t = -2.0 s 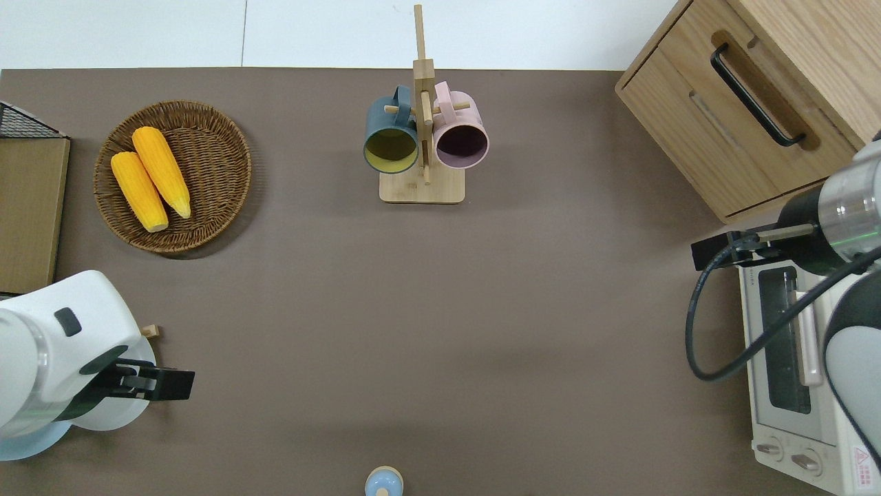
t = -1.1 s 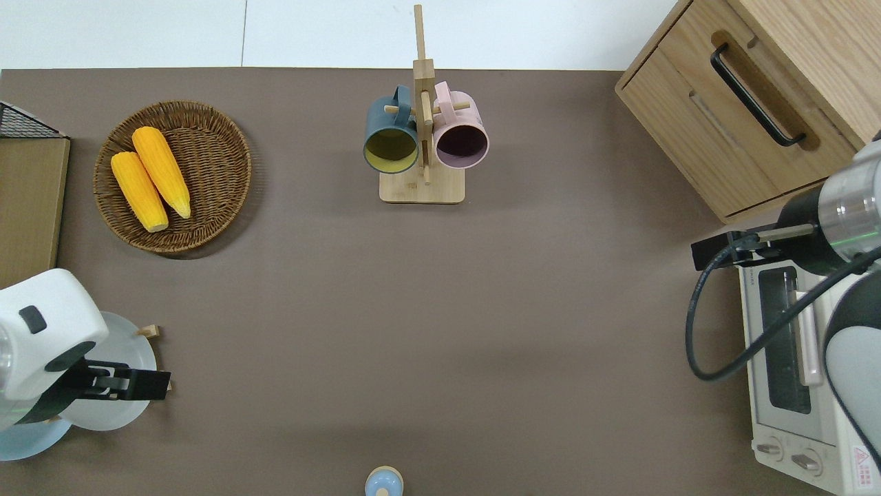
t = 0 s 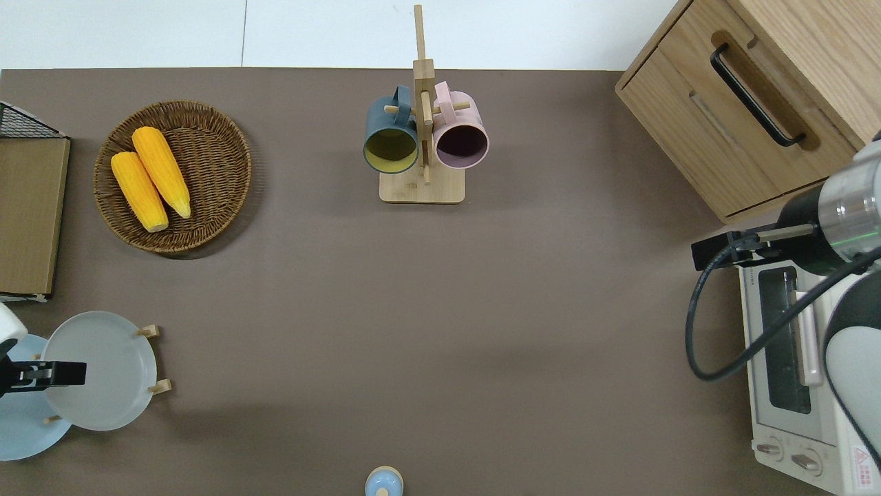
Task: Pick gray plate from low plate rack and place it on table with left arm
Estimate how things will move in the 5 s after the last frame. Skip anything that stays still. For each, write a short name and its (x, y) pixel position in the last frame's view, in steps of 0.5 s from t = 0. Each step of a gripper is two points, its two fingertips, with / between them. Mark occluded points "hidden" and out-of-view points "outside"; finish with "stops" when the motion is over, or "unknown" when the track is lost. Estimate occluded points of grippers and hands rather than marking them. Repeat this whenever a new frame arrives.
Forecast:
gray plate: (99, 371) (99, 371) (99, 371) (99, 371) (99, 370) (99, 369) (92, 372) (78, 377) (103, 380) (167, 377) (222, 373)
robot's left gripper: (76, 378)/(3, 383) (98, 372)/(32, 377) (106, 371)/(42, 376) (105, 371)/(46, 375) (89, 373)/(71, 374) (81, 373)/(77, 373) (79, 374)/(75, 374) (52, 377)/(47, 378) (83, 383)/(78, 383) (146, 380)/(142, 380) (202, 374)/(198, 374)

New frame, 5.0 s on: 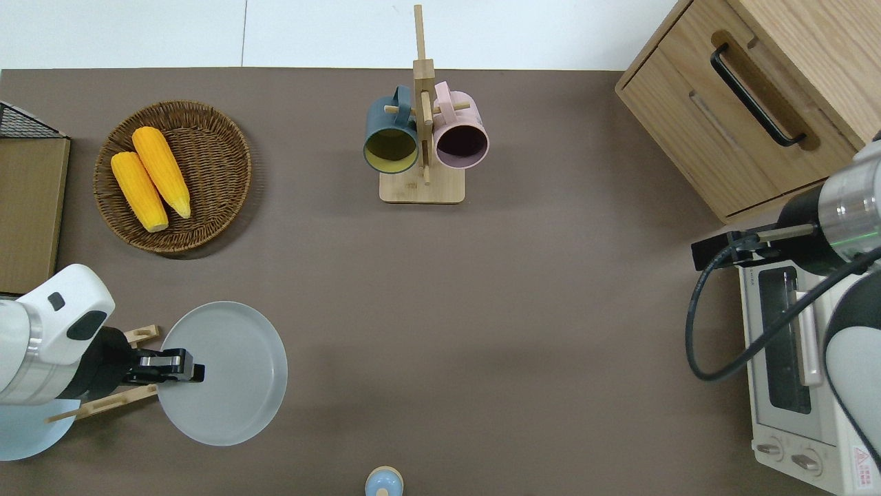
gray plate: (222, 373) (236, 371) (239, 367) (249, 366) (255, 366) stops
robot's left gripper: (202, 374)/(198, 374) (218, 369)/(215, 369) (216, 365)/(213, 365) (233, 363)/(231, 363) (240, 363)/(237, 362) (251, 368)/(231, 363) (243, 362)/(206, 353) (233, 341)/(192, 335) (221, 312)/(169, 308) (174, 302)/(111, 293) (143, 318)/(72, 311)

